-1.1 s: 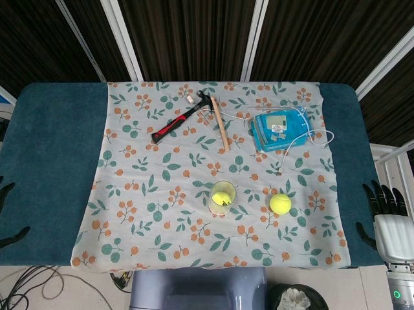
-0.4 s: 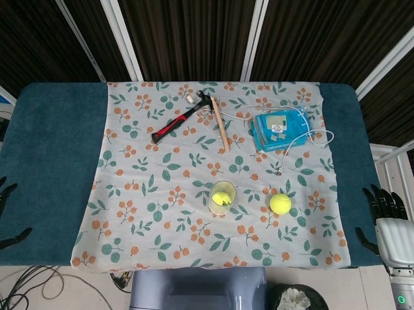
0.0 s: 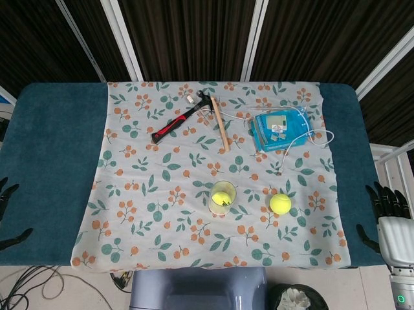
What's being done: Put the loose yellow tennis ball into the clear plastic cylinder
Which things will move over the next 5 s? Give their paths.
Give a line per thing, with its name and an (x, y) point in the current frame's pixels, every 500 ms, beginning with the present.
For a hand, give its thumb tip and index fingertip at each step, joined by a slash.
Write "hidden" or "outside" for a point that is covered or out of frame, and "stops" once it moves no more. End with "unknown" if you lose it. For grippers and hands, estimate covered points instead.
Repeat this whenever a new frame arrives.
yellow tennis ball: (280, 204) (280, 204) (280, 204) (280, 204) (280, 204) (279, 203) (279, 199) (282, 187) (278, 170) (247, 176) (226, 186)
left robot hand: (32, 229)/(19, 185) (31, 228)/(17, 184) (31, 227)/(16, 183) (31, 226)/(15, 183) (29, 226)/(14, 182) (29, 225)/(13, 182) (28, 225)/(12, 182) (28, 225)/(11, 182) (27, 225)/(10, 182) (26, 223)/(8, 181) (25, 222)/(6, 180)
right robot hand: (358, 225)/(366, 186) (324, 223)/(320, 181) (292, 220)/(283, 179) (281, 219)/(272, 181) (281, 216)/(274, 179) (278, 214)/(273, 186) (276, 210)/(273, 188) (278, 198)/(275, 175) (274, 184)/(270, 158) (246, 190)/(238, 165) (226, 199)/(217, 174)

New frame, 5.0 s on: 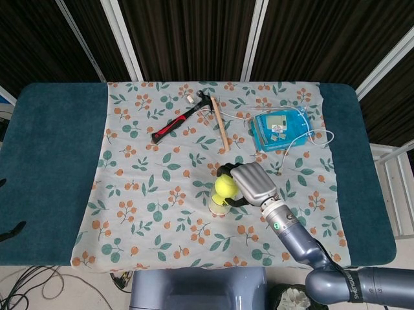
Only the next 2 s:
yellow tennis ball: (226, 186) (224, 192) (223, 195) stops
left robot hand: (25, 222)/(6, 180) (25, 222)/(5, 180) (26, 222)/(8, 180) (33, 225)/(19, 182) (40, 228)/(30, 185)
right robot hand: (226, 199)/(217, 174) (228, 202)/(215, 170) (252, 191)/(241, 154) (305, 195)/(303, 156) (338, 218)/(342, 178)

